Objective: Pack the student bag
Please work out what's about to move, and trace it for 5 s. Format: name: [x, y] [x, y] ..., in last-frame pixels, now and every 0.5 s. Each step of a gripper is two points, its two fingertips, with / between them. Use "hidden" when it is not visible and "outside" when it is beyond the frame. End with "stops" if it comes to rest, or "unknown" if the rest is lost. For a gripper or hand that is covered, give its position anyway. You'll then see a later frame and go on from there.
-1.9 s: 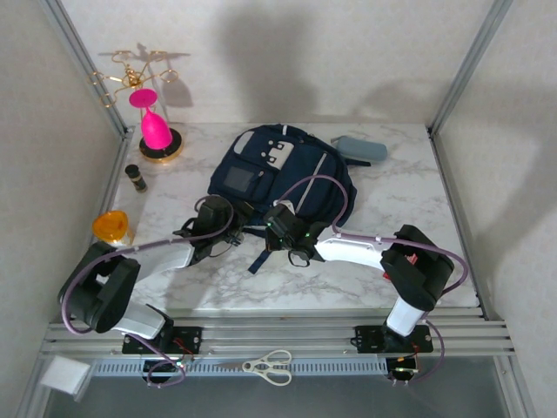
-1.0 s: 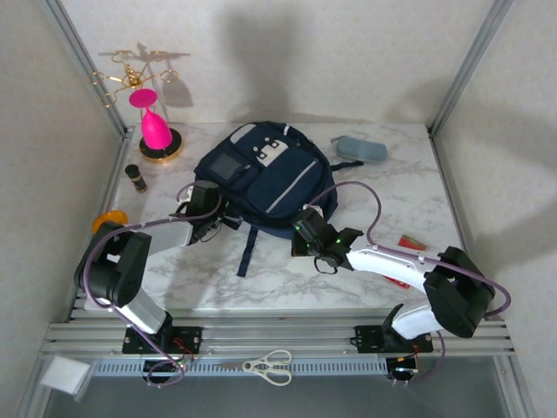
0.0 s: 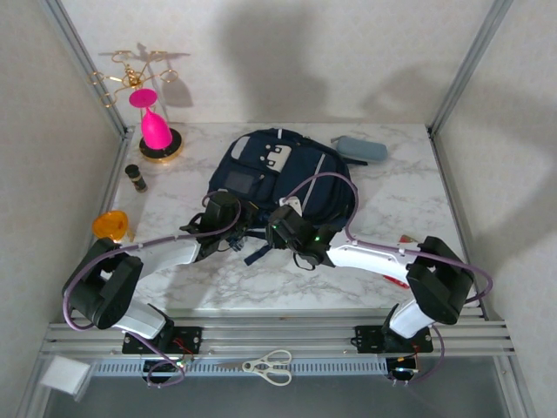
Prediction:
navy blue backpack: [283, 179] [283, 179] [283, 179] [280, 179] [274, 180] [271, 180] [268, 181] [254, 183] [247, 184] stops
robot's left gripper: [255, 209]/[255, 209] [256, 208]/[256, 207] [256, 207]/[256, 207] [251, 205]/[251, 204] [231, 196]/[231, 196] [259, 229]/[268, 214] [275, 231]/[277, 223] [240, 216]/[240, 216] [216, 219]/[223, 209] [238, 238]/[245, 223] [241, 239]/[244, 232]
robot's right gripper: [272, 230]/[285, 229] [272, 227]/[284, 226] [275, 224]/[283, 222] [283, 224]/[283, 224] [293, 236]/[294, 235] [291, 242]/[291, 242] [291, 243]/[291, 243] [312, 235]/[312, 235] [300, 235]/[302, 234] [276, 243]/[285, 239] [268, 243]/[277, 239]

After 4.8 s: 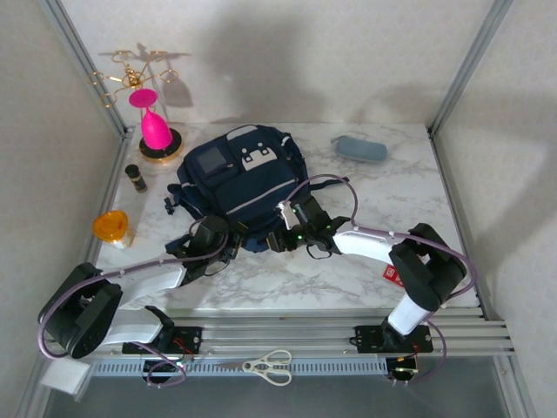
navy blue backpack: [245, 185] [243, 185] [241, 185] [238, 186] [236, 188] [234, 189] [234, 189] [233, 195] [231, 198] stops
robot's left gripper: [240, 240]/[244, 229] [240, 237]/[241, 235] [236, 231]/[237, 231] [205, 222]/[205, 222] [200, 228]/[209, 212] [250, 239]/[255, 225] [259, 230]/[260, 227] [240, 236]/[240, 236] [211, 246]/[211, 246] [208, 248]/[208, 248] [198, 240]/[207, 230]
robot's right gripper: [270, 242]/[279, 238] [266, 243]/[273, 240] [272, 238]/[274, 237] [294, 225]/[295, 225] [278, 234]/[278, 234] [276, 234]/[277, 234] [276, 234]/[277, 234] [287, 222]/[287, 222] [287, 214]/[288, 214] [295, 203]/[303, 203] [267, 187]/[279, 189]

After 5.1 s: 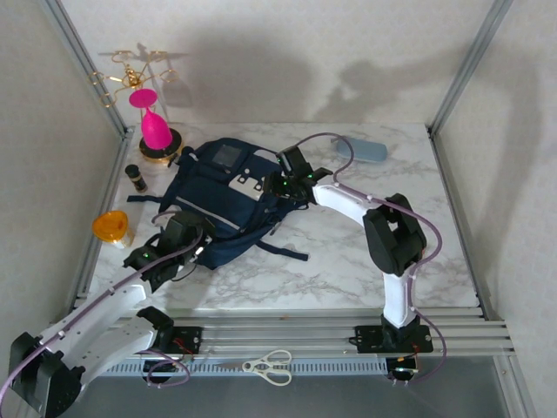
navy blue backpack: [229, 200] [229, 200] [235, 201] [248, 205] [246, 203] [256, 195] stops
robot's left gripper: [197, 235]/[207, 225] [206, 227]/[218, 219] [222, 215]/[232, 209] [240, 193]/[253, 186] [257, 255]/[265, 250] [233, 240]/[237, 238] [247, 214]/[259, 209] [258, 219]/[271, 218] [263, 217]/[272, 217] [258, 225]/[269, 224] [264, 220]/[271, 219]
robot's right gripper: [268, 187]/[280, 190] [272, 188]/[276, 189] [284, 187]/[284, 187] [296, 198]/[297, 198] [295, 203]/[295, 203] [295, 211]/[295, 211] [293, 206]/[293, 206] stops

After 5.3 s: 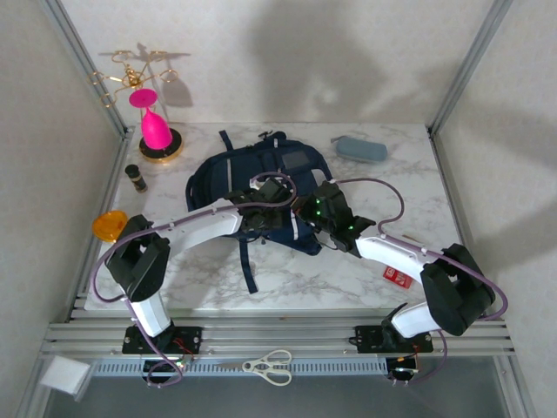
navy blue backpack: [259, 193] [265, 192] [275, 186] [273, 186] [273, 185] [279, 184] [284, 184] [287, 188] [290, 192] [297, 191] [301, 189]
robot's left gripper: [268, 218]/[269, 218] [267, 214]/[268, 214] [260, 222]/[261, 222] [266, 222]/[267, 222] [266, 221]/[266, 221] [261, 220]/[262, 220] [273, 218]/[274, 218] [275, 218]/[275, 218] [278, 216]/[279, 216] [279, 220]/[279, 220] [282, 223]/[283, 223]
robot's right gripper: [294, 205]/[295, 205] [300, 200]/[301, 201] [321, 179]/[321, 179] [291, 201]/[302, 214] [281, 202]/[282, 204] [303, 195]/[303, 196] [300, 189]/[308, 198] [282, 199]/[287, 206] [300, 198]/[300, 198] [341, 191]/[343, 194] [303, 196]/[313, 210]

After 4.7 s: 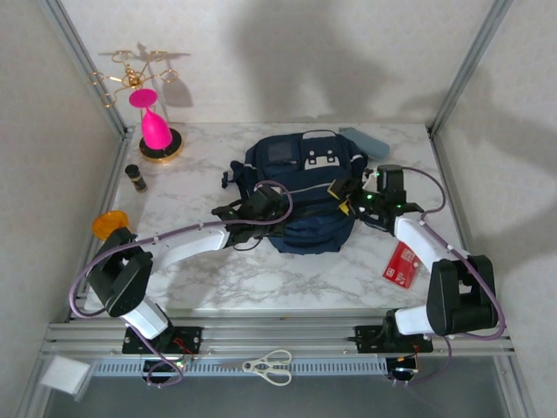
navy blue backpack: [301, 189] [301, 189] [285, 192] [268, 196] [259, 198] [261, 198] [262, 198] stops
robot's left gripper: [280, 222]/[281, 222] [283, 222]/[283, 222] [261, 217]/[262, 217] [237, 229]/[237, 229] [231, 223]/[231, 223] [230, 219]/[230, 219] [231, 212]/[232, 211] [231, 212]/[233, 212] [199, 207]/[212, 200] [230, 205]/[244, 200] [257, 197]/[273, 194]
robot's right gripper: [329, 190]/[336, 201] [294, 191]/[303, 204] [272, 193]/[273, 195] [264, 200]/[266, 201] [270, 201]/[272, 202] [272, 198]/[274, 199] [277, 193]/[279, 194] [275, 193]/[277, 194] [296, 186]/[310, 193] [355, 148]/[374, 161] [366, 127]/[387, 139]

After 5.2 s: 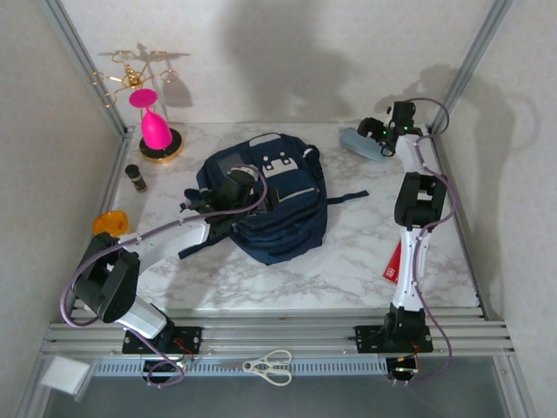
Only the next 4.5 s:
light blue pencil case: [366, 145] [352, 154] [349, 153] [352, 147] [353, 147] [355, 161] [357, 177] [358, 191] [351, 188] [332, 182]
robot's left gripper: [258, 198]/[274, 196] [254, 197]/[273, 194] [250, 195]/[269, 192] [248, 193]/[270, 194] [249, 190]/[273, 194] [257, 192]/[280, 200] [281, 202]/[303, 220] [293, 207]/[300, 214] [302, 193]/[302, 193] [299, 177]/[299, 177]
robot's right gripper: [363, 130]/[384, 141] [344, 152]/[367, 160] [341, 153]/[366, 159] [338, 162]/[361, 165] [343, 165]/[360, 168] [347, 176]/[363, 180] [348, 203]/[363, 208] [347, 212]/[363, 218] [342, 211]/[357, 216] [321, 209]/[334, 214]

